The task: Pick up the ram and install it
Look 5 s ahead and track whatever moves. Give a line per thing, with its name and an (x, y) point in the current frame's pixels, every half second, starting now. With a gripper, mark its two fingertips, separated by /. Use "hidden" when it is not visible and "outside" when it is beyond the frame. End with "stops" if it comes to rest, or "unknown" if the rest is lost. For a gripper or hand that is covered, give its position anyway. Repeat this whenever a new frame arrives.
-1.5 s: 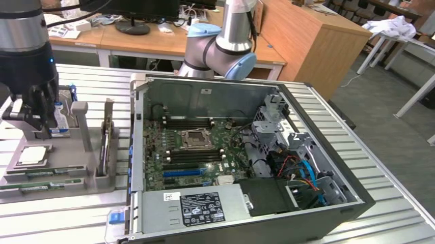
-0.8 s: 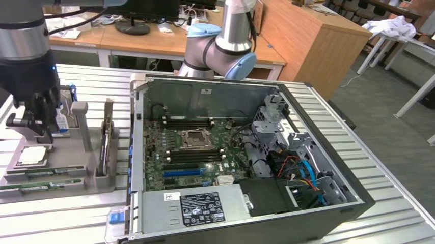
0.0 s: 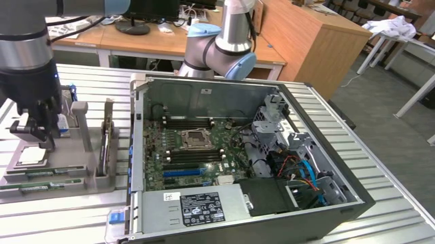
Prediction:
gripper: (54, 137)/(49, 147) (55, 140)/(50, 150) (56, 143)/(51, 153) (56, 143)/(51, 153) (55, 145)/(50, 155) (52, 148)/(47, 159) (50, 151)/(45, 162) (48, 154)/(43, 164) (48, 154)/(42, 165) (48, 156)/(43, 167) (49, 159)/(44, 169)

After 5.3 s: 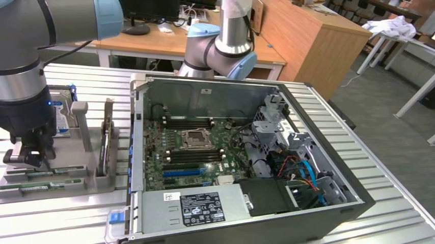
gripper: (49, 159)/(44, 170) (49, 160)/(43, 171) (49, 161)/(44, 172) (49, 164)/(44, 175) (50, 167)/(45, 178) (51, 169)/(46, 180) (51, 172)/(46, 183) stops

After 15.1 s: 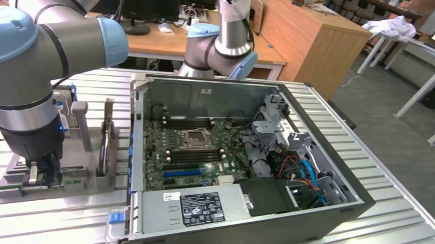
green RAM stick: (40, 185) (40, 185) (39, 184) (38, 182) (36, 177) (34, 172) (32, 167) (30, 162) (28, 156) (25, 151) (23, 146)
gripper: (55, 182)/(55, 183) (55, 182)/(55, 183) (55, 181)/(55, 181) (54, 178)/(54, 179) (52, 174)/(52, 175) (50, 169)/(50, 169) (48, 163)/(48, 163) (46, 157)/(45, 158) (44, 152)/(43, 153) (42, 147)/(41, 148) (40, 142)/(40, 143)

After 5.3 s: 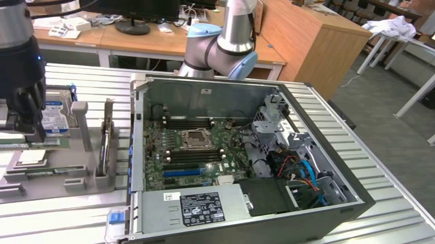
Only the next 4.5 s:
green RAM stick: (22, 143) (19, 138) (17, 133) (15, 128) (13, 124) (13, 122) (14, 121) (15, 120) (22, 119) (34, 119)
gripper: (39, 139)/(38, 139) (37, 133)/(36, 134) (35, 128)/(34, 128) (33, 123)/(32, 123) (31, 118)/(31, 118) (30, 114)/(29, 115) (29, 113)/(29, 113) (30, 113)/(30, 113) (39, 113)/(39, 114) (49, 113)/(49, 114)

